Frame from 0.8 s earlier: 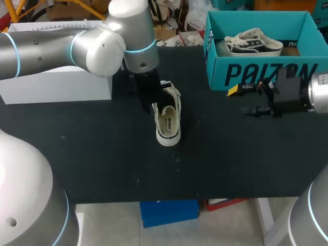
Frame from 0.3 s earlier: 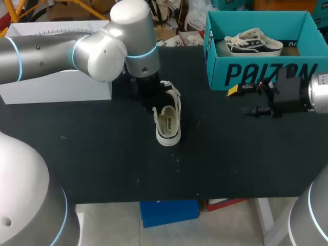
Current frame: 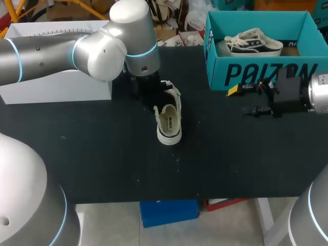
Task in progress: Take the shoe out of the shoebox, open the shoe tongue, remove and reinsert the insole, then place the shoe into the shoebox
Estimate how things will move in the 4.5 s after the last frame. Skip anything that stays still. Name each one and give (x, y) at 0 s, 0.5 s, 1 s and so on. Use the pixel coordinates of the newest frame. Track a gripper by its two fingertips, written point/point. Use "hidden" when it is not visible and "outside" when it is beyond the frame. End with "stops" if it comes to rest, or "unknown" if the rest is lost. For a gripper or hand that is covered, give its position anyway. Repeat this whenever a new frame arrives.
black and white sneaker: (168, 113) (169, 97) (152, 67) (112, 54) (73, 51) (51, 50) (40, 51) (47, 54) (52, 58) (55, 67)
robot's left gripper: (159, 113)/(159, 113) (162, 96)/(161, 96) (142, 65)/(142, 66) (102, 56)/(102, 57) (66, 56)/(65, 57) (40, 55)/(40, 56) (40, 58)/(40, 58) (47, 60)/(47, 60) (52, 66)/(52, 66) (55, 68)/(54, 70)

